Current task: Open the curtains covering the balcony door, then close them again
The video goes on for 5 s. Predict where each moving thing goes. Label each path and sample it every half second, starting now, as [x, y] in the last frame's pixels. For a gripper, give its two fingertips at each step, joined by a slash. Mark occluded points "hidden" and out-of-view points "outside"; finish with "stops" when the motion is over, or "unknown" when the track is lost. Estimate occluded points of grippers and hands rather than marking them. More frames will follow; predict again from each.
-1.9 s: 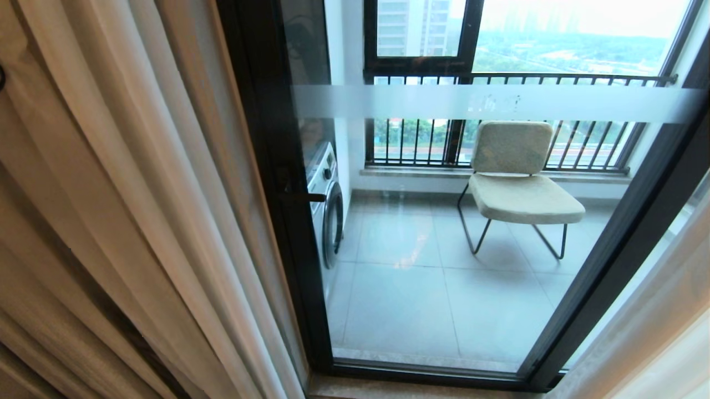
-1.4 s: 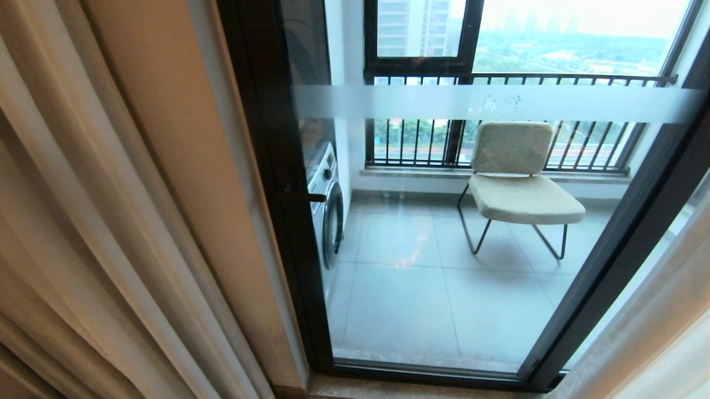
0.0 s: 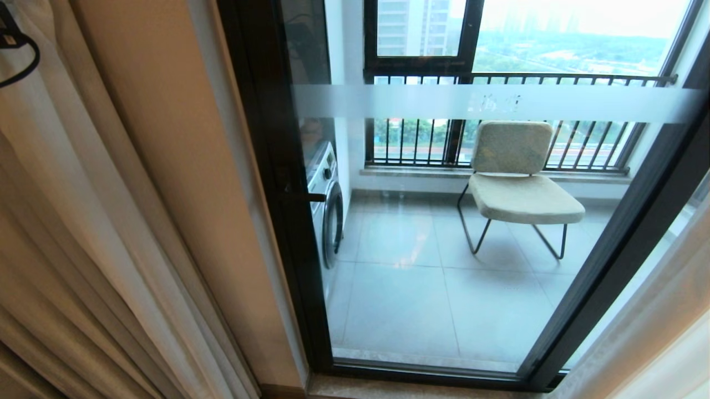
robot's left gripper: [22, 14]/[24, 14] [23, 14]/[29, 13] [4, 25]/[43, 16] outside/[37, 28] outside/[26, 57] outside/[7, 68] outside [53, 161]/[55, 160] [62, 342]/[64, 342] outside outside

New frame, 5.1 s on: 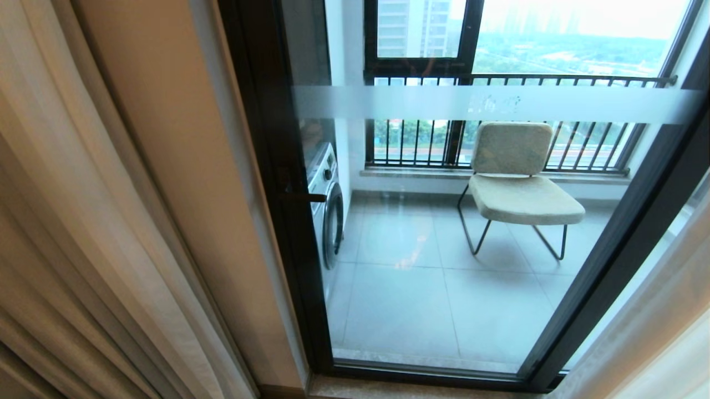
left beige sheer curtain: [89, 239] [89, 239] [89, 239] [89, 239] [86, 243] [73, 267] [49, 331] [37, 353] [33, 359] [35, 356] [38, 355]
right beige sheer curtain: [659, 332] [659, 332] [659, 332] [659, 332] [657, 327] [645, 296] [617, 231] [590, 209] [573, 201] [566, 199] [560, 197]

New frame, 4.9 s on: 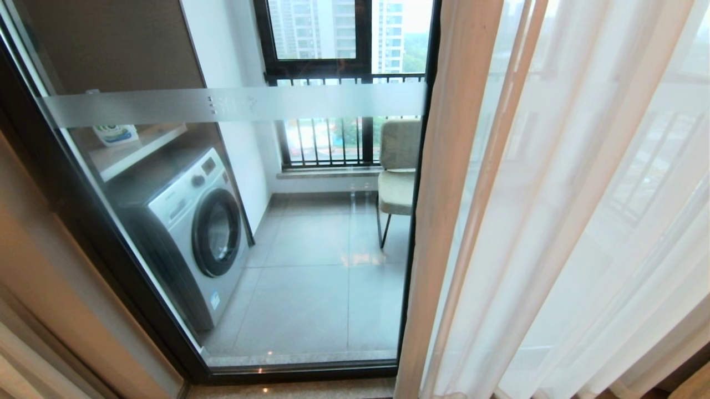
robot's right gripper: outside outside outside outside outside [649, 155]/[650, 154] [511, 106]/[532, 98] [458, 95]/[498, 88] [430, 87]/[476, 80] [418, 95]/[465, 87] [438, 91]/[457, 89]

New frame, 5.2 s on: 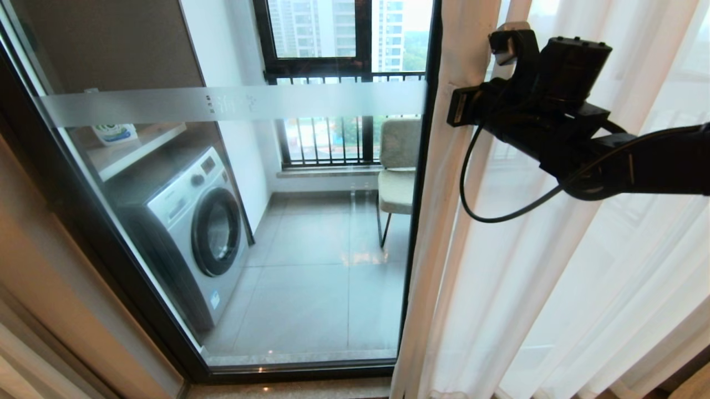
right beige sheer curtain: [560, 197] [563, 200] [574, 208] [581, 211] [589, 214] [597, 217] [594, 219] stops
robot's right gripper: [449, 86]/[450, 86] [475, 72]/[476, 72] [527, 62]/[529, 62] [580, 49]/[582, 49] [594, 52]/[596, 52] [595, 55]/[597, 55] [597, 60]/[600, 60] [596, 64]/[598, 64] [596, 66]/[599, 66] [604, 69]/[606, 69] [611, 72]/[613, 72]

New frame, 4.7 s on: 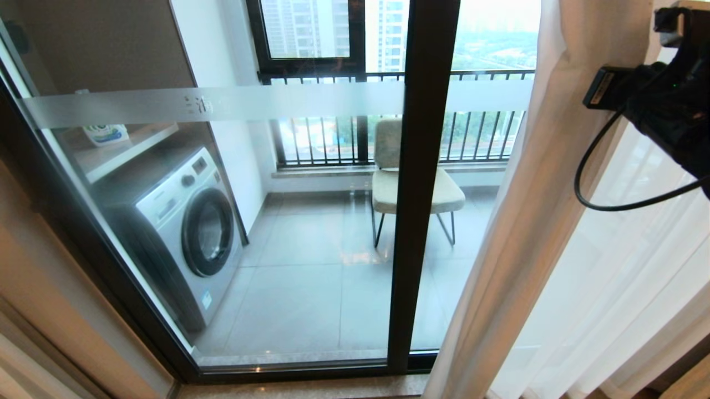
left beige sheer curtain: [34, 359] [31, 362] [27, 366] [23, 369] [18, 374] [14, 378] [10, 382] [6, 386] hidden hidden hidden
right beige sheer curtain: [591, 215] [591, 215] [592, 211] [594, 208] [587, 204] [579, 202] [577, 200] [566, 196] [554, 192] [553, 192] [560, 195]
robot's right gripper: [607, 70]/[609, 71] [614, 72]/[616, 72] [626, 72]/[628, 72] [643, 77]/[645, 77] [659, 81]/[661, 82] [665, 83]/[667, 84] stops

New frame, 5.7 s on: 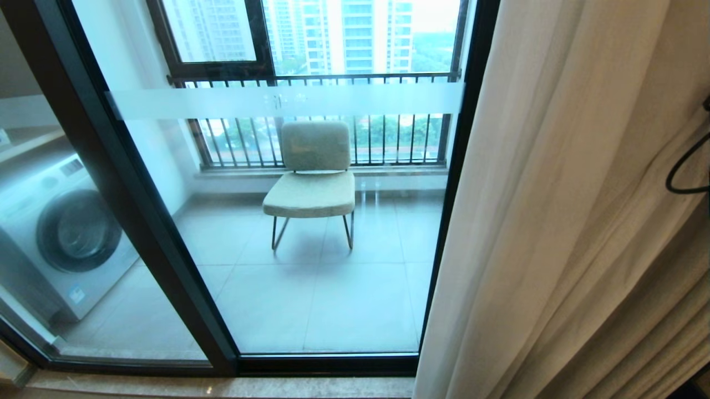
right beige sheer curtain: [571, 199] [593, 215] [615, 231] [629, 241] [611, 225] [597, 212] stops

